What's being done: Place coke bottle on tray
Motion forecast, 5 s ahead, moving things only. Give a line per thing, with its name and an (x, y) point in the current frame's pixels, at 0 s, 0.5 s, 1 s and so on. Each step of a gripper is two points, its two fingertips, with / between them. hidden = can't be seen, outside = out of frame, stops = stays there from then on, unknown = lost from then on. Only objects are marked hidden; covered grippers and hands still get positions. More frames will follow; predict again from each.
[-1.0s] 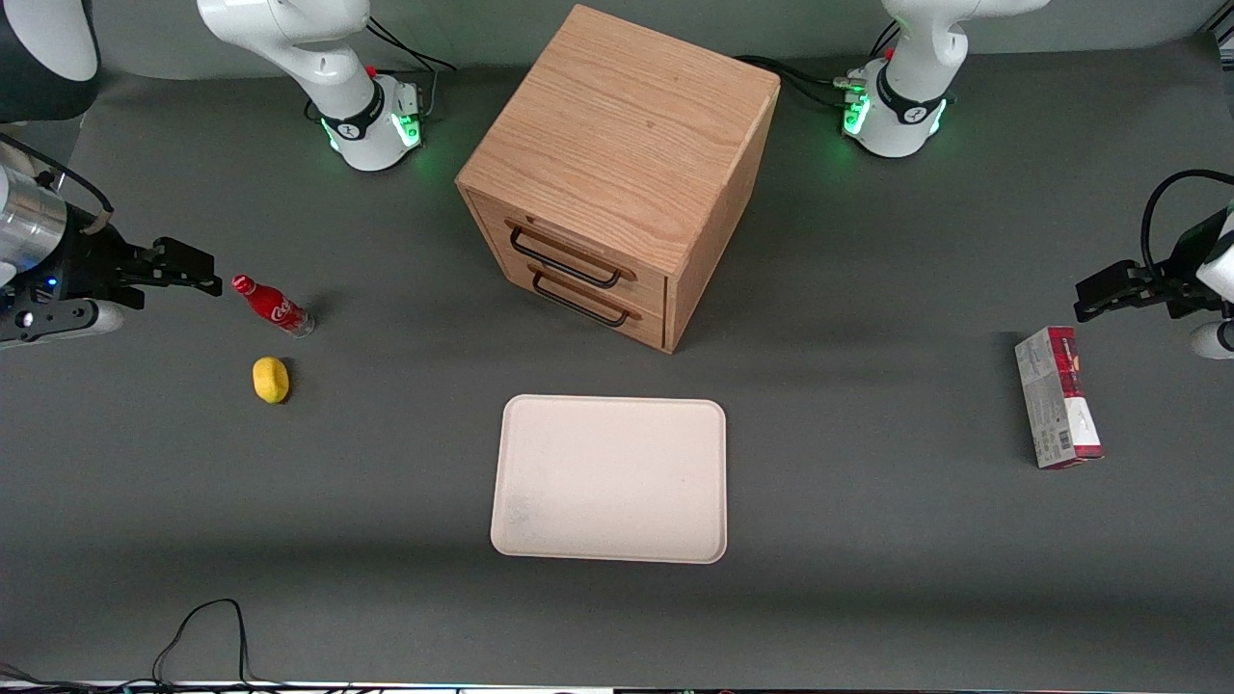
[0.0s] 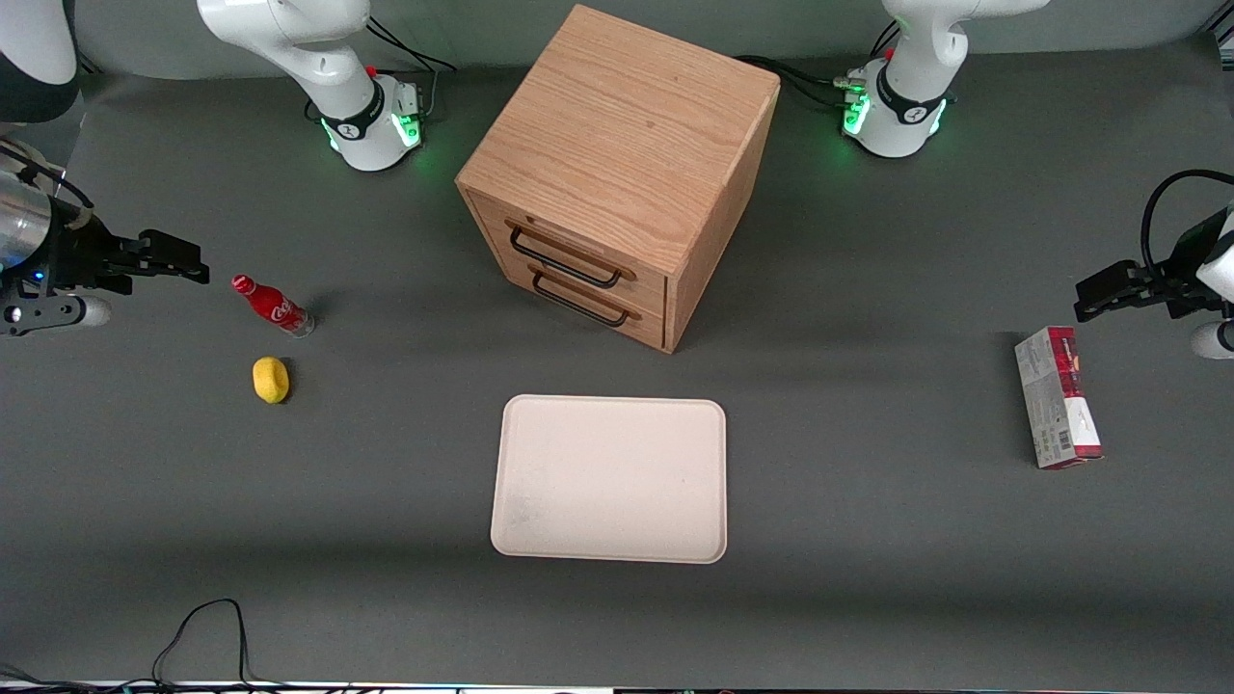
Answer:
red coke bottle: (276, 307) (276, 307) (276, 307) (276, 307) (276, 307) (276, 307) (276, 307) (276, 307) (275, 308) (271, 325) (266, 342)
gripper: (135, 287)/(206, 277) (84, 227)/(156, 218) (81, 187)/(150, 178) (136, 242)/(196, 235) (204, 281)/(256, 276) (212, 290)/(263, 284) (219, 291)/(261, 286) (236, 291)/(252, 289) (232, 288)/(249, 286) (113, 257)/(136, 254) (75, 292)/(101, 288)

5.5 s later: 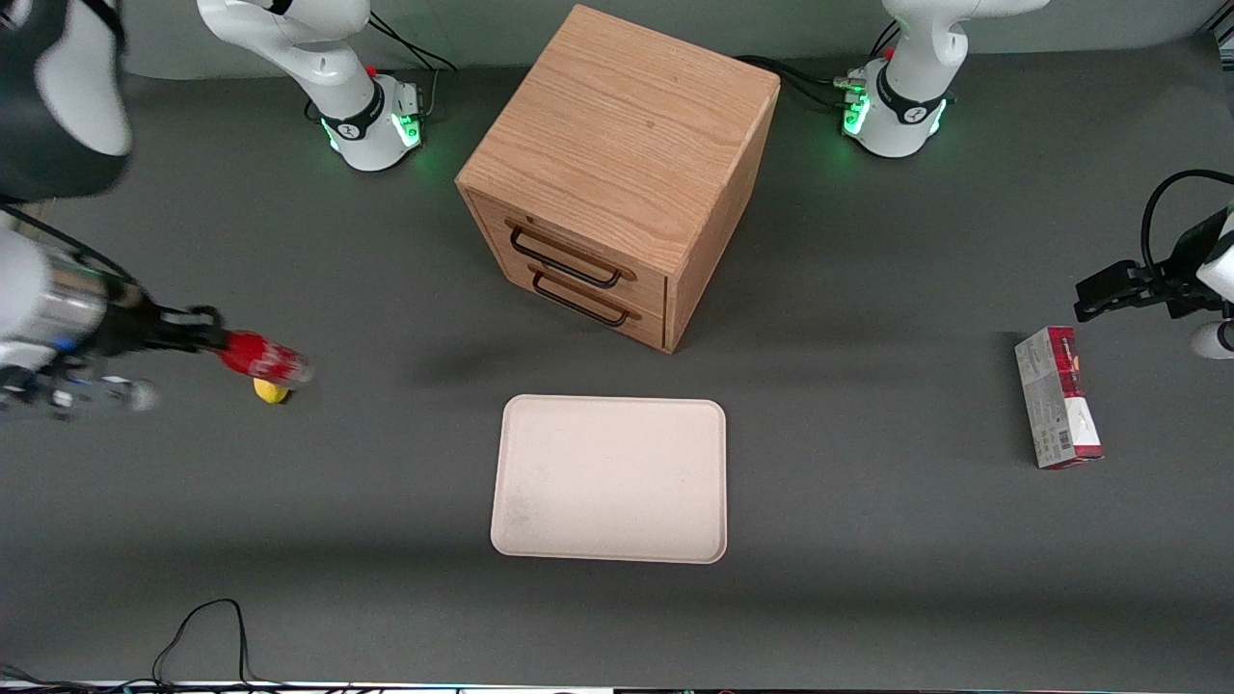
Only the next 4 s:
red coke bottle: (262, 359) (400, 441) (475, 492) (502, 497) (513, 499) stops
gripper: (199, 344)/(223, 342) (377, 431)/(398, 435) (442, 480)/(461, 486) (478, 482)/(497, 488) (481, 484)/(501, 490) (457, 478)/(512, 497) (351, 432)/(416, 442) (204, 338)/(272, 333) (187, 292)/(256, 283)

